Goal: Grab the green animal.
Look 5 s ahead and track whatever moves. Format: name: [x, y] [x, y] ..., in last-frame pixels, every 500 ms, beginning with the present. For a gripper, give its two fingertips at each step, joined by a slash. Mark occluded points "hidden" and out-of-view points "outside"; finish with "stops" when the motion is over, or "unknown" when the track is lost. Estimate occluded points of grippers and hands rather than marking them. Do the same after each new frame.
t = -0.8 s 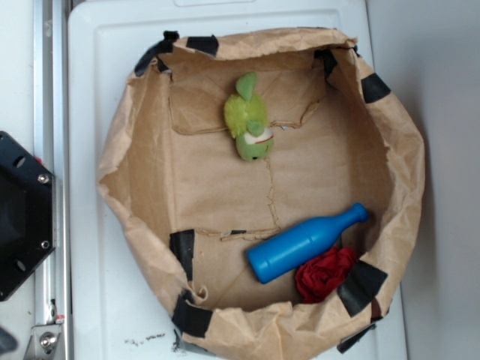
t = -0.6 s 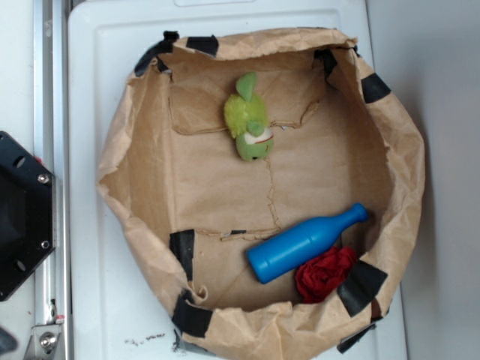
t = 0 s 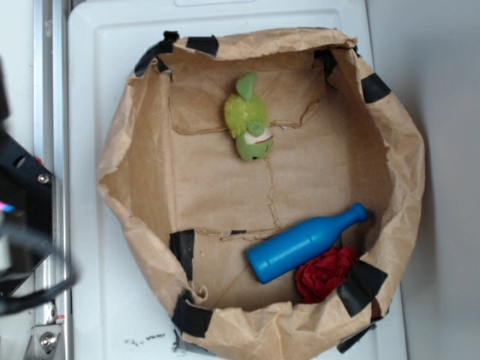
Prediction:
green plush animal: [249, 119] [249, 119] [249, 119] [249, 119] hidden hidden [249, 119] hidden [249, 119] [245, 121] [237, 123]
black robot gripper: outside [275, 166]/[251, 67] [304, 160]/[276, 57] [311, 197]/[255, 109] [293, 191]/[206, 146] [297, 165]/[190, 160] [336, 148]/[233, 145] [301, 155]/[193, 144] [297, 143]/[195, 135] [284, 139]/[195, 131] [271, 136]/[200, 128]

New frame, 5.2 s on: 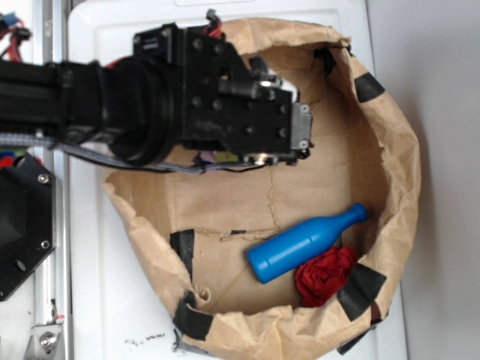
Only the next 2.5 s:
green plush animal: [234, 124] [260, 121] [266, 114] [260, 147] [253, 180] [247, 206]
black robot gripper: [266, 135]/[203, 128] [288, 128]/[243, 121] [287, 120]/[250, 114] [286, 151]/[240, 144] [286, 182]/[229, 175] [285, 206]/[221, 199]

